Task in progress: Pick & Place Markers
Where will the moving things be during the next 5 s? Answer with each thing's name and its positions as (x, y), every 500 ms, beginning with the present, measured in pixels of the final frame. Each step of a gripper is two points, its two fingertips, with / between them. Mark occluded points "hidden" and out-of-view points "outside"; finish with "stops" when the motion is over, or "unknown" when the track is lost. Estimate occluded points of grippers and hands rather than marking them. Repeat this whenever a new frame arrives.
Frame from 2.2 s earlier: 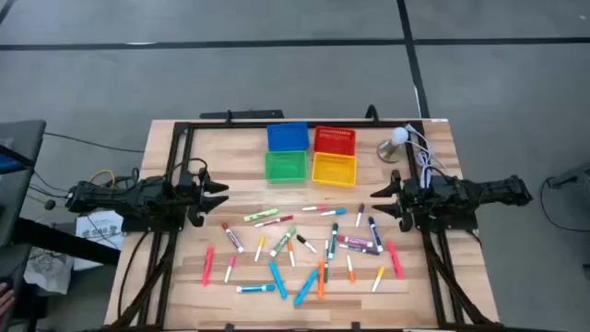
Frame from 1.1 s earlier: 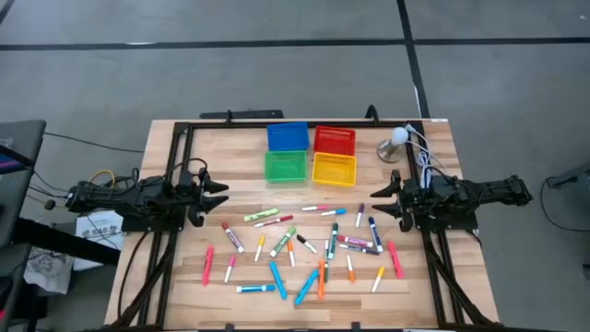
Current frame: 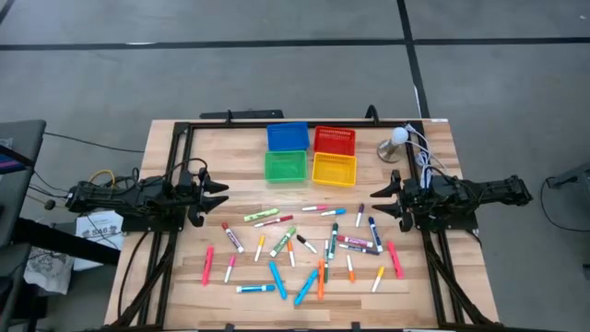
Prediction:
robot's right gripper: (372, 206)/(370, 197) (372, 206)/(370, 197) (377, 199)/(374, 190) (383, 190)/(379, 182) (375, 202)/(375, 193) (376, 220)/(378, 210) (374, 232)/(377, 222) (365, 252)/(368, 243) (356, 230)/(363, 226) (357, 208)/(364, 207) (354, 216)/(360, 214)

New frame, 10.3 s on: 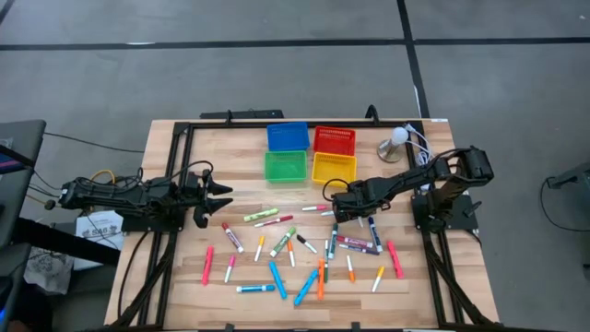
white marker with purple cap: (358, 215) (357, 215) (355, 214) (350, 207) (346, 185) hidden hidden (340, 144) stops
robot's right gripper: (354, 213)/(359, 212) (356, 213)/(358, 212) (350, 213)/(353, 213) (345, 203)/(347, 202) (340, 181)/(342, 180) (342, 143)/(345, 142) (336, 136)/(338, 135) (334, 141)/(336, 140) (334, 141)/(337, 139) (326, 133)/(329, 130) (317, 150)/(318, 146)

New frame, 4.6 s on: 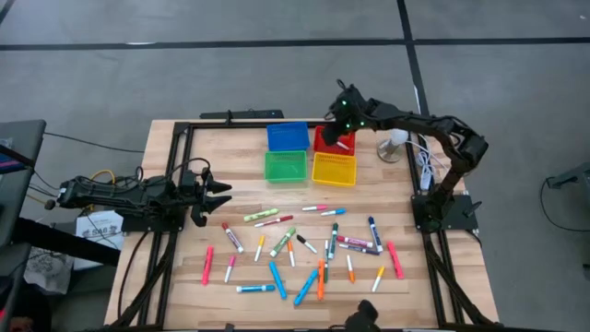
white marker with blue cap: (333, 212) (333, 212) (333, 212) (333, 212) (333, 212) (333, 212) (333, 212) (333, 212) (333, 212) (333, 212) (335, 199)
robot's right gripper: (323, 133)/(326, 130) (318, 157)/(319, 152) (331, 199)/(332, 194) (331, 210)/(332, 205) (332, 212)/(334, 203) (335, 224)/(335, 215) (333, 219)/(334, 210) (330, 217)/(331, 208) (332, 218)/(333, 209) (333, 214)/(333, 209) (337, 212)/(338, 209)

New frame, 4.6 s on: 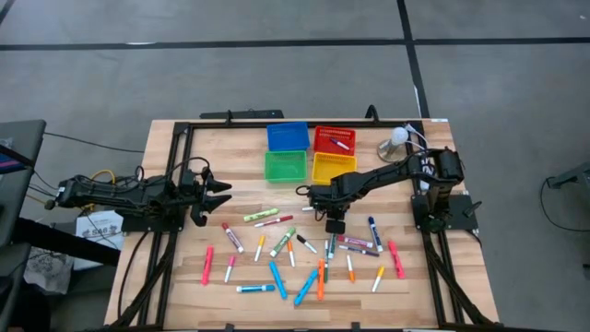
white marker with blue cap: (333, 212) (336, 196) (339, 179) (339, 154) (336, 126) (336, 138) (336, 143) (336, 145) stops
robot's right gripper: (333, 213)/(334, 210) (337, 210)/(337, 207) (339, 194)/(340, 192) (335, 149)/(336, 147) (331, 125)/(332, 123) (331, 137)/(333, 135) (333, 144)/(334, 142) (333, 144)/(335, 142) (329, 142)/(332, 136) (326, 145)/(327, 138) (342, 191)/(342, 184)

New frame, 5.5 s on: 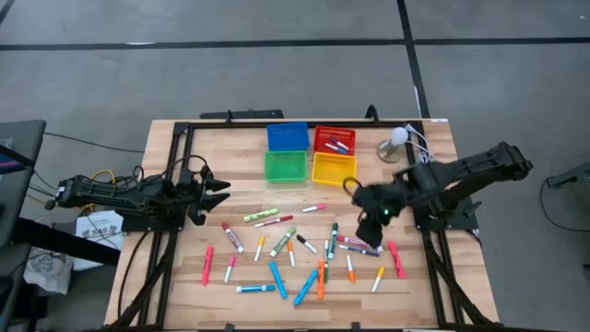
white marker with yellow cap: (378, 279) (378, 279) hidden hidden hidden hidden hidden (369, 259) (351, 224) (346, 172) (351, 135)
robot's right gripper: (359, 237)/(361, 231) (379, 274)/(385, 270) (377, 288)/(389, 285) (376, 284)/(389, 282) (374, 280)/(385, 279) (377, 278)/(381, 277) (377, 279)/(379, 279) (363, 263)/(365, 263) (349, 223)/(350, 223) (345, 167)/(346, 166) (349, 135)/(351, 134)

